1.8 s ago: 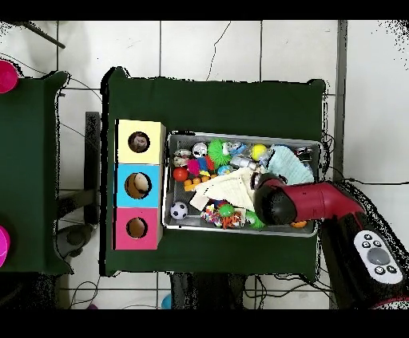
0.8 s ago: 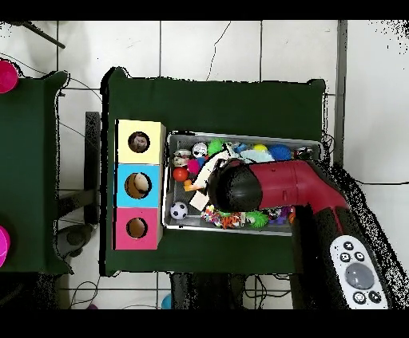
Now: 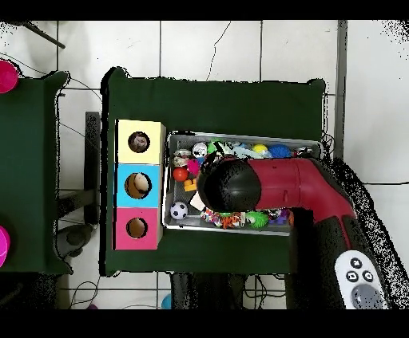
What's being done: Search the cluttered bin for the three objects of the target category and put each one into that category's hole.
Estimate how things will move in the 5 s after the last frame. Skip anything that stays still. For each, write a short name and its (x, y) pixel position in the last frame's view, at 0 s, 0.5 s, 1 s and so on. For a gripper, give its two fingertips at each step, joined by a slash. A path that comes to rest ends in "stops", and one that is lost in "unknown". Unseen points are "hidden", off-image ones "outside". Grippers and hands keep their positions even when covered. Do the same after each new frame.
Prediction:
light blue cloth: (240, 164) (229, 161) (217, 161) (218, 161) (217, 161) (206, 161) (198, 160) (199, 158) (196, 157) (191, 158) (197, 160)
cream cloth: (219, 175) (215, 180) (208, 184) (206, 185) (202, 186) (194, 186) (187, 188) (185, 188) (181, 190) (178, 194) (178, 201)
gripper: (231, 162)/(231, 162) (229, 167)/(229, 167) (222, 176)/(222, 176) (220, 176)/(220, 176) (217, 175)/(217, 175) (208, 175)/(208, 175) (199, 174)/(199, 174) (198, 168)/(198, 168) (194, 169)/(194, 169) (188, 170)/(188, 170) (186, 176)/(188, 176)

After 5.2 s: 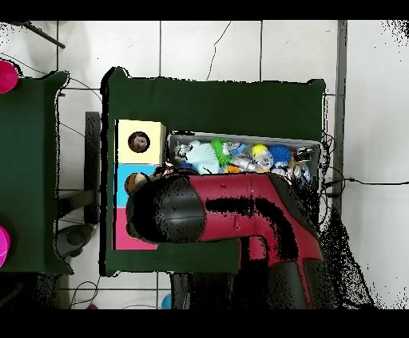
light blue cloth: (201, 161) (210, 156) stops
blue spiky ball: (187, 174) hidden hidden (189, 182) stops
gripper: (182, 173)/(199, 176) (188, 174)/(205, 178) (199, 167)/(215, 172) (229, 161)/(243, 166) (239, 166)/(253, 170) (223, 168)/(236, 169) (210, 191)/(222, 191) (213, 212)/(225, 212) (204, 225)/(216, 224) (197, 222)/(209, 221) (197, 222)/(209, 220)

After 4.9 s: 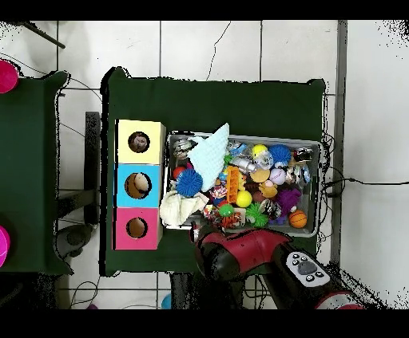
gripper: (197, 222)/(209, 220) (200, 221)/(211, 220) (202, 221)/(213, 220) (208, 221)/(209, 221) (208, 220)/(208, 220) (208, 215)/(208, 215) (216, 208)/(216, 208) (207, 202)/(220, 204) (196, 203)/(209, 204) (191, 202)/(204, 203) (202, 200)/(214, 201)

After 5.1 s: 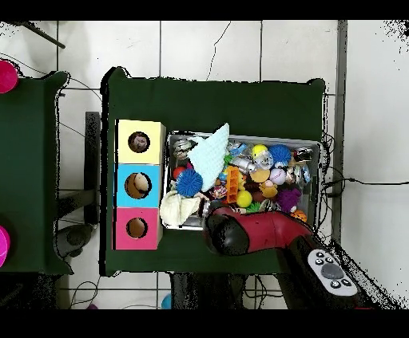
gripper: (208, 198)/(220, 200) (214, 196)/(226, 198) (198, 204)/(210, 204) (194, 211)/(206, 210) (202, 210)/(213, 210) (216, 203)/(228, 203) (215, 201)/(227, 201) (205, 204)/(217, 204) (213, 205)/(225, 205) (217, 207)/(229, 208) (207, 213)/(218, 213)

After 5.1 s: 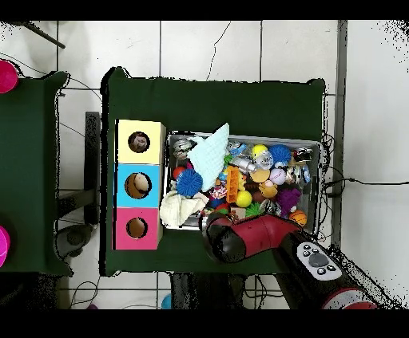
gripper: (206, 213)/(218, 212) (210, 212)/(222, 211) (211, 212)/(223, 212) (200, 215)/(212, 215) (195, 217)/(207, 217) (184, 222)/(195, 220) (179, 221)/(190, 219) (188, 216)/(200, 216) (203, 213)/(216, 213) (190, 216)/(202, 216) (180, 221)/(192, 220)

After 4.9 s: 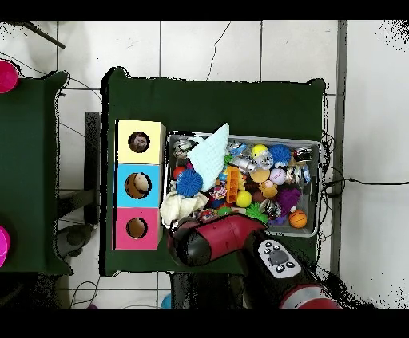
gripper: (180, 221)/(192, 220) (185, 220)/(197, 219) (197, 216)/(209, 216) (204, 213)/(216, 214) (202, 213)/(214, 213) (197, 213)/(208, 212) (200, 212)/(208, 211) (209, 205)/(209, 205) (216, 199)/(216, 199) (219, 188)/(219, 188) (220, 171)/(220, 171)

